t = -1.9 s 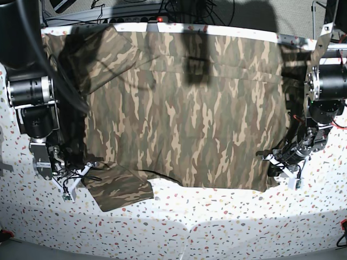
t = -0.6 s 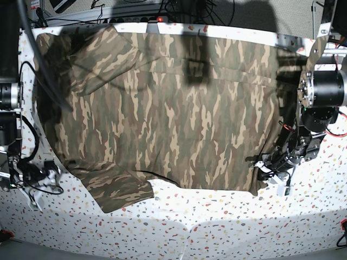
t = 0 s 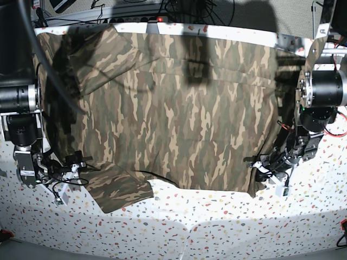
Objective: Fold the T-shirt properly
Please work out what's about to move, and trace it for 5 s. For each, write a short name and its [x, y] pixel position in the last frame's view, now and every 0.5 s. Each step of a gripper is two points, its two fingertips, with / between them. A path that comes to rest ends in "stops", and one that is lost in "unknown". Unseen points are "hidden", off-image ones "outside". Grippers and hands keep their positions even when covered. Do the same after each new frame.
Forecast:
camouflage T-shirt: [162, 111] [162, 111] [162, 112] [163, 115] [164, 123] [163, 125] [161, 127] [158, 130] [154, 132] [153, 132] [154, 127]
robot's left gripper: [257, 177]/[256, 177] [257, 177]/[256, 177] [257, 177]/[256, 177] [257, 177]/[256, 177] [258, 188]/[257, 188] [260, 189]/[260, 189] [259, 198]/[258, 198] [258, 202]/[257, 202] [254, 216]/[253, 216] [254, 205]/[253, 205] [270, 188]/[269, 188]
robot's right gripper: [83, 173]/[69, 176] [83, 175]/[70, 180] [85, 171]/[82, 172] [85, 183]/[85, 183] [90, 191]/[90, 191] [83, 196]/[82, 196] [73, 195]/[73, 196] [73, 170]/[72, 170] [64, 172]/[63, 172] [64, 171]/[63, 171] [68, 168]/[68, 168]

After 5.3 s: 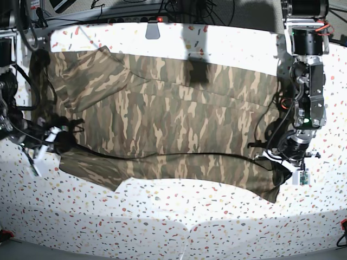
camouflage T-shirt: [155, 120] [156, 111] [158, 102] [158, 99] [159, 98] [159, 98] [159, 98] [162, 98] [162, 98] [162, 98] [165, 98]
robot's left gripper: [277, 181]/[276, 181] [276, 167]/[275, 167] [288, 139]/[287, 139] [286, 122]/[285, 122] [299, 121]/[283, 119] [303, 127]/[286, 126] [302, 128]/[285, 126] [317, 119]/[302, 122] [306, 112]/[293, 110] [285, 105]/[277, 106] [290, 113]/[287, 113]
robot's right gripper: [71, 155]/[71, 155] [53, 139]/[53, 140] [56, 111]/[55, 111] [64, 97]/[63, 97] [72, 96]/[59, 99] [72, 130]/[59, 133] [75, 140]/[62, 144] [87, 114]/[75, 116] stops

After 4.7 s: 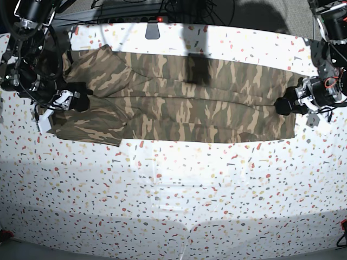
camouflage T-shirt: [162, 98] [167, 99] [167, 99] [167, 99] [166, 98] [167, 97] [195, 98] [226, 100] [207, 100] [200, 101] [195, 100]
robot's left gripper: [284, 105]/[277, 106] [305, 119]/[298, 119] [300, 113]/[292, 114] [304, 113]/[294, 113] [291, 107]/[283, 107] [288, 107]/[286, 107] [325, 112]/[323, 112] [339, 118]/[338, 118] [290, 127]/[288, 127] [264, 133]/[262, 133] [228, 112]/[226, 111]
robot's right gripper: [87, 114]/[75, 116] [87, 114]/[75, 116] [87, 112]/[75, 114] [87, 111]/[75, 113] [87, 112]/[75, 114] [88, 115]/[77, 118] [101, 142]/[89, 149] [104, 144]/[92, 151] stops

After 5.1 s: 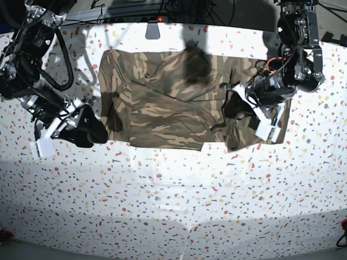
camouflage T-shirt: [194, 100] [192, 99] [191, 99] [191, 99] [191, 99] [192, 99] [179, 104] [167, 111] [180, 113] [206, 114] [209, 113]
robot's left gripper: [229, 115]/[227, 114] [232, 118]/[218, 114] [254, 134]/[238, 128] [254, 127]/[239, 122] [254, 127]/[239, 122] [254, 127]/[239, 122] [279, 127]/[264, 121] [285, 113]/[270, 108] [257, 103]/[243, 97] stops
robot's right gripper: [104, 145]/[92, 152] [104, 145]/[92, 152] [97, 120]/[76, 133] [96, 111]/[80, 113] [120, 105]/[104, 106] [148, 106]/[133, 109] [128, 119]/[127, 119] [100, 133]/[99, 133] [157, 137]/[156, 138] [231, 138]/[229, 139] [258, 132]/[242, 142]

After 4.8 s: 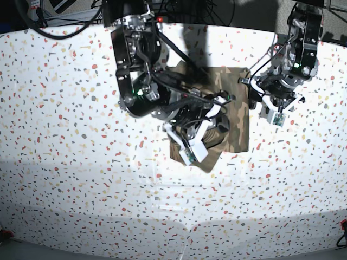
camouflage T-shirt: [208, 113] [211, 113] [213, 113] [213, 113] [215, 113] [217, 112] [217, 110] [216, 109] [215, 108] [225, 110] [232, 105]
robot's left gripper: [254, 103]/[239, 97] [274, 104]/[260, 97] [294, 118]/[279, 112] [294, 121]/[278, 115] [293, 121]/[278, 115] [297, 123]/[282, 118] [292, 122]/[285, 120] [245, 91]/[245, 91] [246, 82]/[246, 82] [262, 115]/[262, 115] [271, 138]/[271, 138]
robot's right gripper: [236, 136]/[235, 136] [270, 139]/[256, 152] [247, 156]/[231, 168] [209, 151]/[193, 160] [253, 110]/[240, 121] [268, 127]/[256, 140] [214, 159]/[203, 166] [205, 160]/[205, 160] [193, 141]/[192, 141] [202, 118]/[202, 118] [217, 88]/[216, 88]

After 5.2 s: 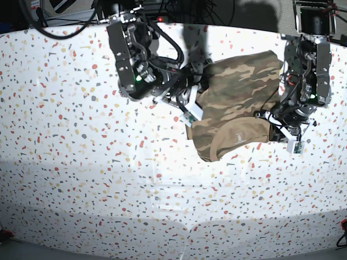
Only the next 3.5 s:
robot's left gripper: [271, 137]/[271, 137] [286, 138]/[285, 138] [282, 84]/[282, 84] [279, 23]/[279, 23] outside outside outside outside
robot's right gripper: [216, 90]/[216, 90] [166, 122]/[165, 122] [108, 79]/[107, 80] [98, 16]/[98, 16] outside outside outside outside

